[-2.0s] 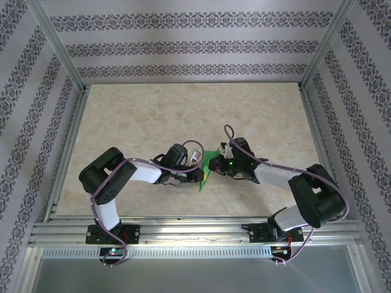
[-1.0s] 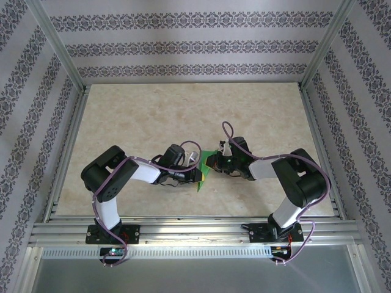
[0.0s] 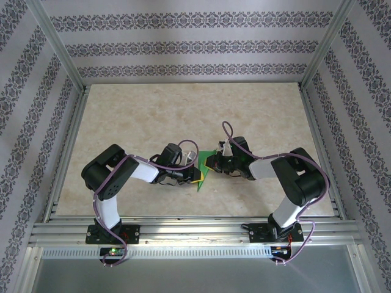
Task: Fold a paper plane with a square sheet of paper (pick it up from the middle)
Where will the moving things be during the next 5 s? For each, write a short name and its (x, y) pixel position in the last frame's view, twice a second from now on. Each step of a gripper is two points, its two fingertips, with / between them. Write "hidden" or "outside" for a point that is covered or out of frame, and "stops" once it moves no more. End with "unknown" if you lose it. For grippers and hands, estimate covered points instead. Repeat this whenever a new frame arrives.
robot's left gripper: (203, 178)/(203, 178) (202, 179)/(202, 179) (202, 178)/(202, 178) (201, 178)/(201, 178) (201, 178)/(201, 178) (199, 180)/(199, 180) (198, 183)/(199, 183) (198, 184)/(198, 184) (197, 187)/(198, 187) (194, 188)/(196, 187) (204, 172)/(204, 172)

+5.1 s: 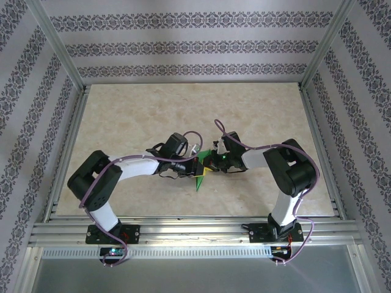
green folded paper plane: (202, 166) (202, 166) (202, 166) (202, 166) (202, 166) (202, 166) (202, 167) (201, 169) (200, 173) stops
robot's left gripper: (205, 174)/(205, 174) (207, 179)/(207, 179) (203, 185)/(203, 185) (200, 190)/(200, 190) (197, 193)/(197, 193) (206, 177)/(206, 177) (205, 177)/(205, 177) (203, 181)/(203, 181) (200, 187)/(200, 187) stops
robot's right gripper: (202, 166)/(202, 166) (202, 166)/(202, 166) (202, 166)/(202, 166) (202, 166)/(202, 167) (202, 166)/(202, 167) (202, 166)/(202, 167) (202, 166)/(202, 166) (201, 166)/(201, 166) (203, 167)/(204, 167) (199, 175)/(199, 175) (204, 168)/(204, 168)

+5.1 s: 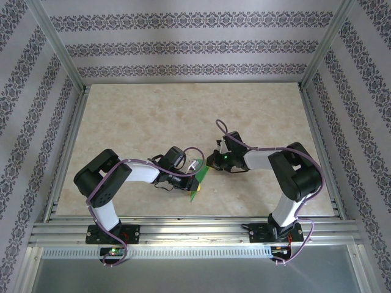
robot's left gripper: (199, 189)/(199, 189) (198, 190)/(198, 190) (197, 191)/(197, 191) (196, 191)/(196, 191) (201, 180)/(201, 180) (204, 178)/(204, 178) (198, 182)/(199, 182) (187, 190)/(188, 190) (193, 192)/(194, 192) (184, 200)/(185, 200) (185, 193)/(186, 193)
robot's right gripper: (207, 164)/(207, 164) (214, 157)/(214, 157) (207, 161)/(207, 161) (205, 169)/(205, 169) stops

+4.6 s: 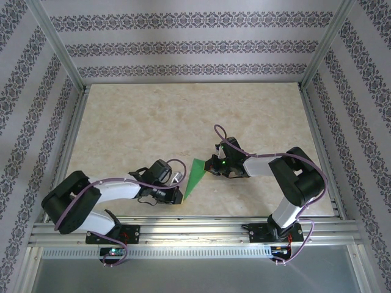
robot's left gripper: (182, 202)/(182, 202) (190, 187)/(191, 188) (194, 191)/(194, 191) (186, 195)/(186, 195) (196, 184)/(196, 184) (196, 186)/(196, 186) (196, 186)/(196, 186) (198, 185)/(198, 185) (193, 169)/(196, 169) (187, 178)/(190, 177) (189, 178)/(192, 177)
robot's right gripper: (205, 168)/(205, 168) (205, 168)/(205, 168) (205, 169)/(205, 169) (205, 168)/(205, 168) (205, 168)/(205, 168) (204, 166)/(205, 166) (205, 166)/(206, 166) (214, 151)/(216, 153) (218, 159)/(226, 163) (211, 171)/(219, 175) (209, 172)/(218, 176)

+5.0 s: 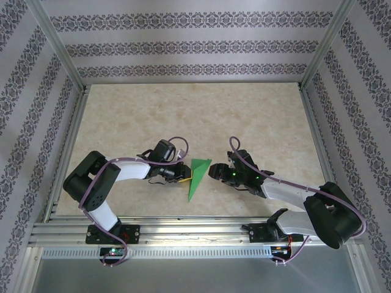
green folded paper plane: (198, 175) (199, 175) (199, 175) (196, 172) (193, 169) (191, 169) (190, 171) stops
robot's left gripper: (189, 178)/(192, 177) (190, 177)/(193, 176) (194, 176)/(194, 176) (194, 165)/(194, 165) (189, 167)/(189, 167) (187, 169)/(187, 169) (186, 171)/(187, 171) (185, 171)/(191, 171) (185, 175)/(192, 174) (183, 176)/(192, 176) (180, 175)/(191, 175)
robot's right gripper: (209, 172)/(218, 176) (208, 171)/(217, 175) (207, 172)/(216, 176) (201, 168)/(209, 172) (191, 166)/(197, 169) (194, 170)/(198, 172) (196, 173)/(196, 173) stops

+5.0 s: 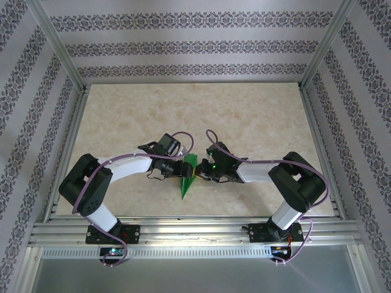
green folded paper plane: (189, 172) (188, 172) (188, 173) (188, 173) (188, 173) (188, 173) (187, 173) (183, 166) (182, 165) (183, 164) (186, 157)
robot's left gripper: (180, 175)/(191, 175) (182, 175)/(190, 175) (183, 178)/(191, 178) (184, 180)/(191, 180) (184, 180)/(188, 181) (185, 180)/(188, 181) (186, 180)/(188, 180) (181, 169)/(183, 169) (179, 169)/(181, 169) (179, 169)/(182, 169) (179, 164)/(187, 165)
robot's right gripper: (195, 174)/(195, 174) (194, 174)/(194, 174) (194, 174)/(194, 174) (194, 173)/(194, 173) (193, 173)/(193, 173) (193, 173)/(193, 173) (193, 173)/(193, 173) (203, 162)/(212, 169) (209, 166)/(218, 173) stops

